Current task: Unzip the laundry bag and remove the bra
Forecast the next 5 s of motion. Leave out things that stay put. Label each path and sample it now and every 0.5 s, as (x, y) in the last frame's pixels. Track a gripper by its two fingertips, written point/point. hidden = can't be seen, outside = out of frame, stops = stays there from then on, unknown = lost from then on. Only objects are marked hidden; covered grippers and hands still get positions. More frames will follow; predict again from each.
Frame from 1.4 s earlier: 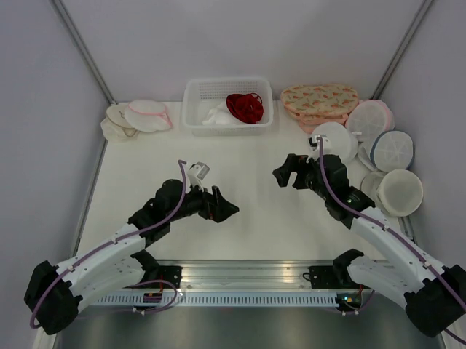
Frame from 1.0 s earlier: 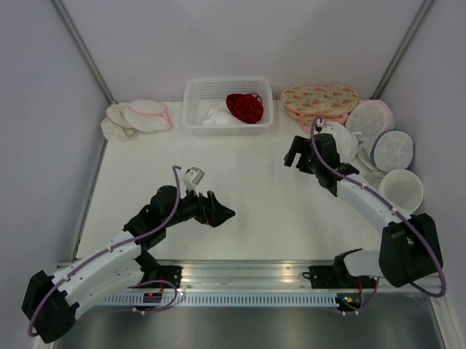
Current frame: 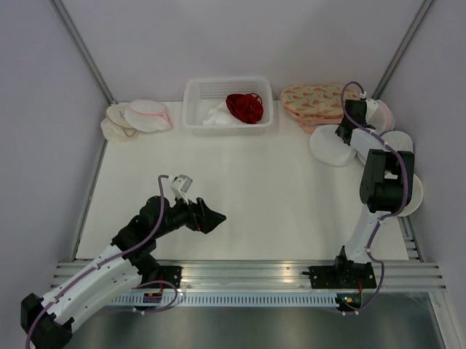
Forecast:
white mesh laundry bag with blue zipper: (333, 145) (305, 176) (277, 207) (258, 236) (241, 245) (254, 217) (255, 228) (256, 240) (257, 251) (248, 232) (242, 218)
robot's left gripper: (209, 209)/(225, 216) (208, 208)/(224, 214) (199, 205)/(217, 208) (191, 205)/(210, 205) (194, 207)/(213, 206) (223, 214)/(234, 221) (231, 216)/(233, 226) (219, 203)/(229, 216) (234, 223)/(238, 233) (240, 229)/(240, 229) (232, 203)/(232, 203)
robot's right gripper: (347, 134)/(347, 134) (348, 132)/(348, 132) (267, 185)/(267, 185) (247, 233)/(247, 233) (247, 228)/(247, 228) (260, 212)/(260, 212) (256, 230)/(256, 230) (257, 231)/(257, 231) (257, 230)/(257, 230) (258, 228)/(258, 227) (259, 217)/(282, 203)

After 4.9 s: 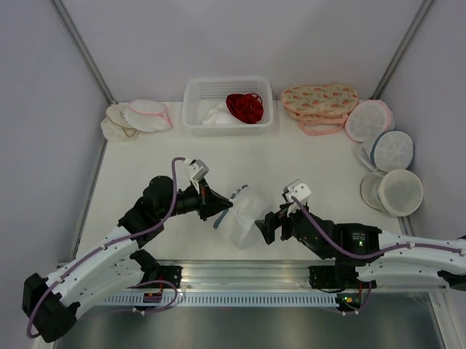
white mesh laundry bag with blue zipper: (242, 218) (242, 219) (242, 220) (240, 220) (236, 220) (245, 213) (254, 210) (257, 205) (257, 200) (257, 200) (252, 204)
robot's left gripper: (232, 203)/(232, 203) (244, 223)/(244, 223) (248, 238)/(248, 238) (243, 225)/(243, 225) (246, 232)/(246, 232) (230, 213)/(247, 236) (218, 201)/(238, 210) (241, 232)/(249, 225) (239, 235)/(245, 223) (241, 228)/(245, 216) (245, 227)/(249, 215)
robot's right gripper: (256, 221)/(279, 206) (255, 208)/(279, 202) (252, 202)/(273, 200) (252, 206)/(272, 206) (250, 212)/(250, 212) (256, 206)/(256, 206) (270, 205)/(270, 205) (270, 205)/(270, 205) (276, 197)/(276, 197) (273, 196)/(273, 196) (270, 198)/(270, 198)

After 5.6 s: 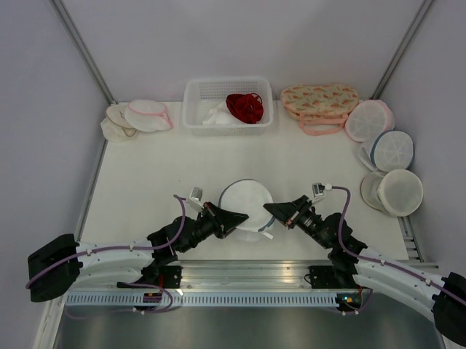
white mesh laundry bag with blue zipper: (246, 209) (236, 204) (231, 204) (232, 203) (235, 203) (245, 208) (253, 215) (254, 221) (256, 216) (254, 212) (250, 212)
robot's left gripper: (248, 215)/(248, 215) (235, 212)/(235, 212) (231, 213)/(231, 213) (232, 212)/(232, 212) (229, 213)/(229, 213) (238, 220)/(238, 220) (242, 225)/(242, 225) (246, 234)/(246, 234) (238, 210)/(249, 222) (213, 202)/(235, 208) (216, 228)/(234, 227)
robot's right gripper: (264, 206)/(264, 206) (256, 202)/(273, 202) (243, 235)/(254, 230) (247, 225)/(247, 225) (261, 217)/(261, 217) (275, 217)/(275, 217) (284, 216)/(284, 216) (285, 217)/(285, 217) (286, 215)/(286, 215) (270, 229)/(270, 229) (244, 248)/(244, 248)

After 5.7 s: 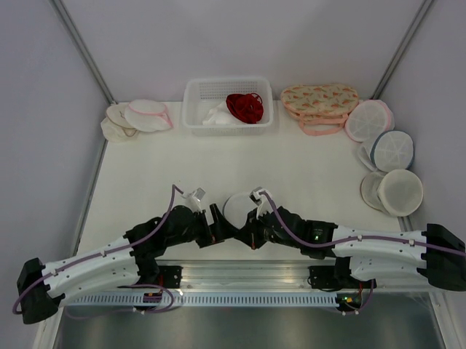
white mesh laundry bag with blue zipper: (245, 213) (244, 214) (244, 215) (246, 214) (249, 218) (250, 222) (250, 220) (238, 213) (226, 219) (226, 221) (232, 218)
robot's left gripper: (224, 238)/(240, 232) (225, 234)/(236, 224) (234, 226)/(234, 226) (236, 219)/(236, 219) (233, 223)/(233, 223) (235, 237)/(235, 237) (240, 237)/(240, 237) (221, 197)/(244, 209) (202, 217)/(224, 217) (202, 216)/(222, 213) (187, 223)/(205, 214)
robot's right gripper: (234, 236)/(234, 236) (233, 243)/(233, 243) (236, 245)/(236, 245) (243, 244)/(243, 244) (260, 236)/(260, 236) (278, 221)/(278, 221) (273, 217)/(273, 217) (263, 229)/(263, 229) (247, 239)/(247, 239) (246, 238)/(246, 238) (259, 231)/(259, 231)

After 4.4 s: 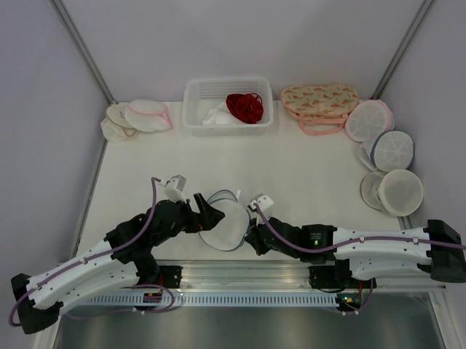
white mesh laundry bag with blue zipper: (225, 221) (234, 218) (224, 223) (226, 224) (234, 218) (238, 213) (238, 214) (238, 215) (238, 216) (236, 215) (236, 204)
robot's left gripper: (204, 216)/(223, 214) (182, 220)/(201, 211) (208, 237)/(223, 228) (209, 240)/(226, 232) (217, 197)/(236, 192) (206, 188)/(226, 182) (205, 237)/(222, 232) (221, 238)/(238, 230) (224, 227)/(232, 222) (225, 219)/(225, 219) (225, 212)/(225, 212)
robot's right gripper: (246, 238)/(246, 238) (260, 231)/(260, 231) (245, 241)/(245, 241) (240, 243)/(240, 243) (255, 229)/(255, 229) (261, 223)/(261, 223) (257, 225)/(257, 225) (239, 237)/(239, 237) (239, 244)/(239, 244) (250, 237)/(250, 237) (264, 220)/(264, 220)

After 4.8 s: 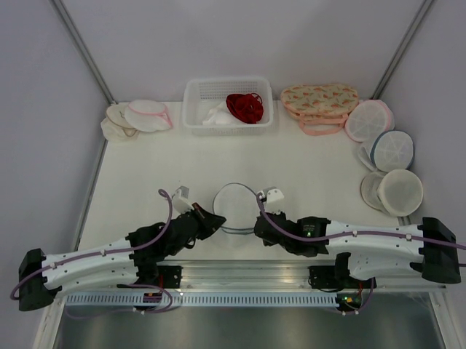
white mesh laundry bag with blue zipper: (237, 214) (234, 192) (235, 182) (239, 188) (240, 191) (240, 191) (240, 191) (242, 193) (244, 194) (248, 196) (258, 203)
robot's left gripper: (224, 218)/(224, 218) (222, 190)/(222, 190) (224, 187)/(224, 187) (230, 196)/(230, 196) (229, 197)/(229, 197) (229, 198)/(229, 198) (229, 198)/(229, 198) (218, 201)/(237, 198) (213, 195)/(233, 191) (230, 190)/(232, 190) (227, 192)/(227, 192)
robot's right gripper: (263, 229)/(263, 229) (261, 197)/(261, 197) (253, 191)/(275, 186) (225, 160)/(250, 157) (224, 173)/(244, 171) (223, 181)/(240, 180) (228, 181)/(229, 181) (237, 183)/(237, 183) (250, 192)/(250, 192) (264, 205)/(264, 205) (291, 205)/(308, 205)

